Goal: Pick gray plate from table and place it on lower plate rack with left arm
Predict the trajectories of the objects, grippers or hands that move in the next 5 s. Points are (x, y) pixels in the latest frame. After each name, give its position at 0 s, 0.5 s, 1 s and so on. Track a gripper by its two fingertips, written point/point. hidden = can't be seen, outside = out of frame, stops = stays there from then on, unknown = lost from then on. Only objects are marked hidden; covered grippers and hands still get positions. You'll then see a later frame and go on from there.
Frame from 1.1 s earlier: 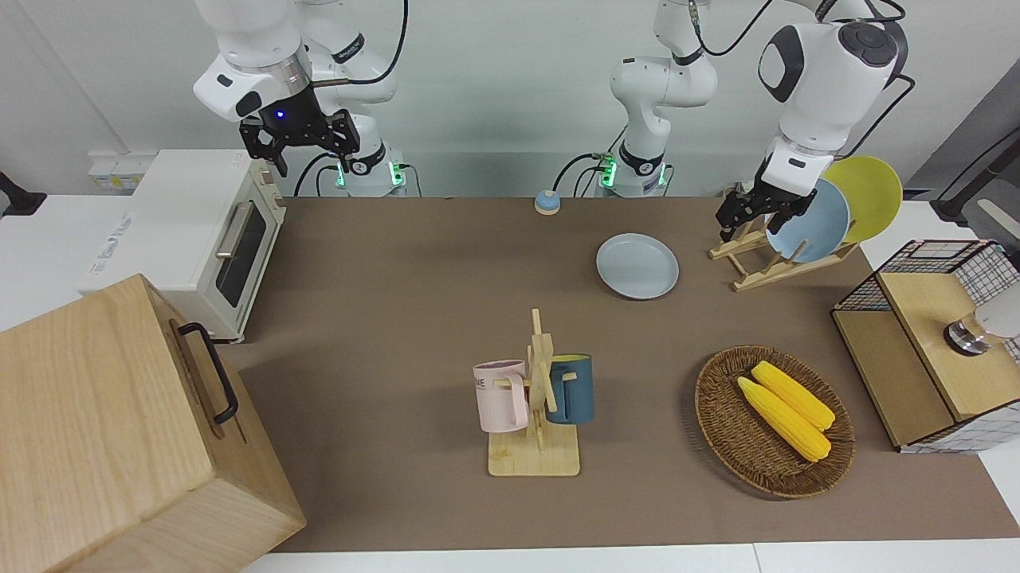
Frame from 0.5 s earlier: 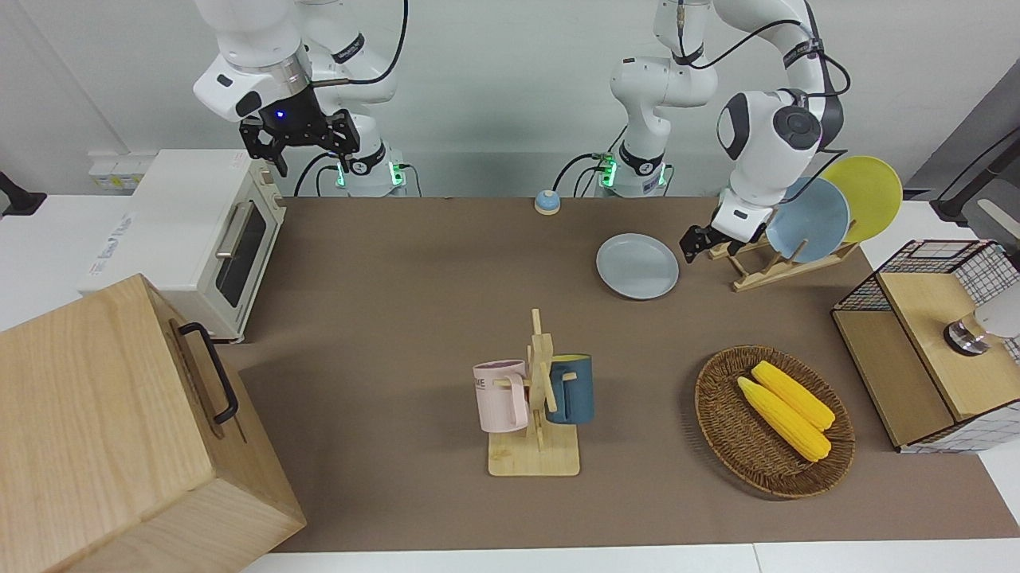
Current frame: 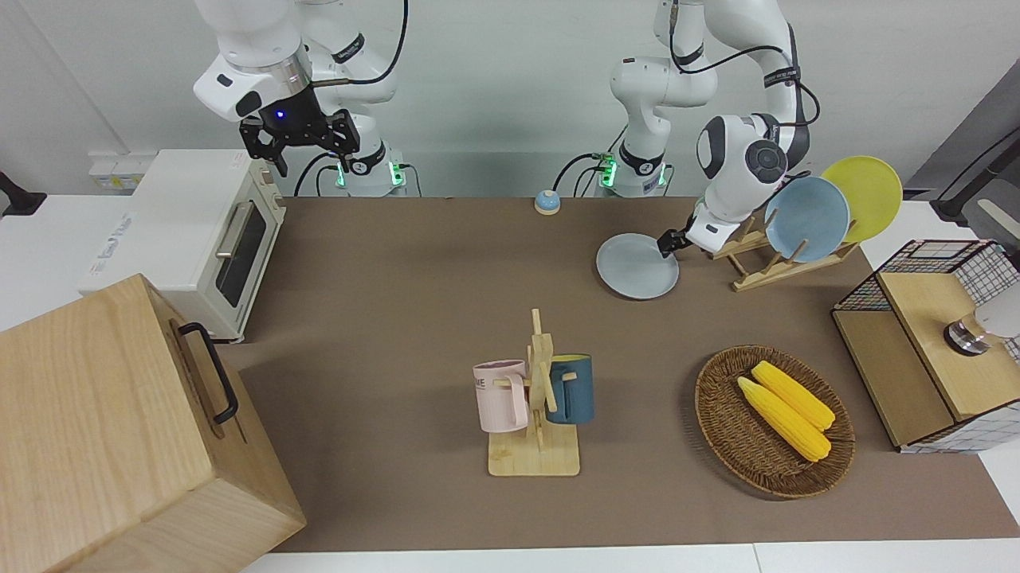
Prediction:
gray plate: (637, 266) (637, 266) (648, 268) (659, 270) (695, 259) (749, 243) (769, 236) (769, 234) (764, 238) stops
robot's left gripper: (665, 254)/(700, 248) (663, 263)/(682, 259) (671, 261)/(673, 260) (688, 261)/(689, 260) (733, 236)/(734, 236) (786, 211)/(787, 211) (802, 196)/(803, 195) (795, 195)/(796, 194) (790, 197)/(791, 196) (780, 206)/(797, 188) (750, 228)/(782, 197)

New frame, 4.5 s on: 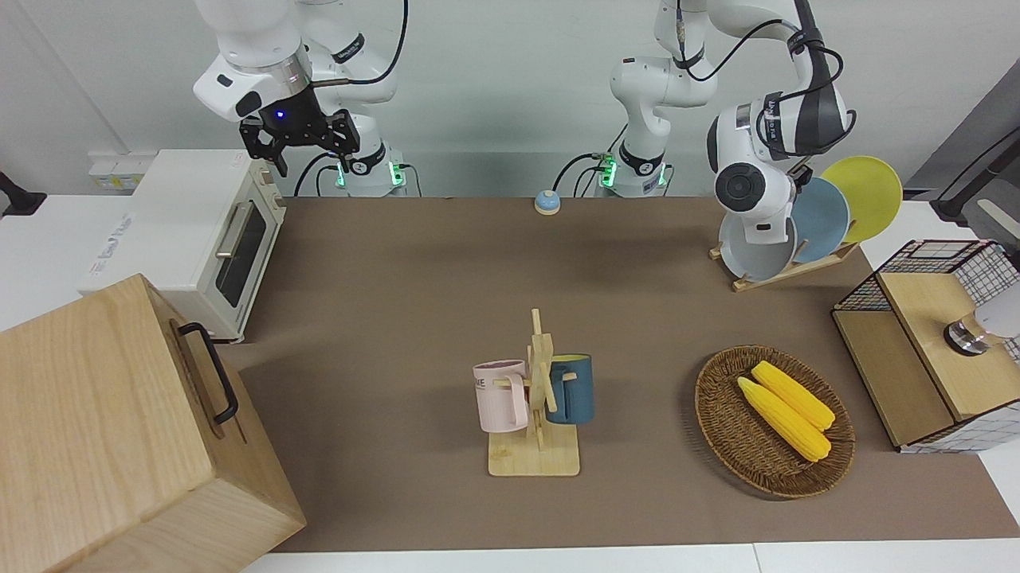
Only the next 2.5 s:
robot's left gripper: (780, 206)/(797, 189) (752, 226)/(783, 197) (719, 231)/(755, 200) (688, 230)/(733, 215) (690, 235)/(738, 233) (690, 235)/(736, 234)

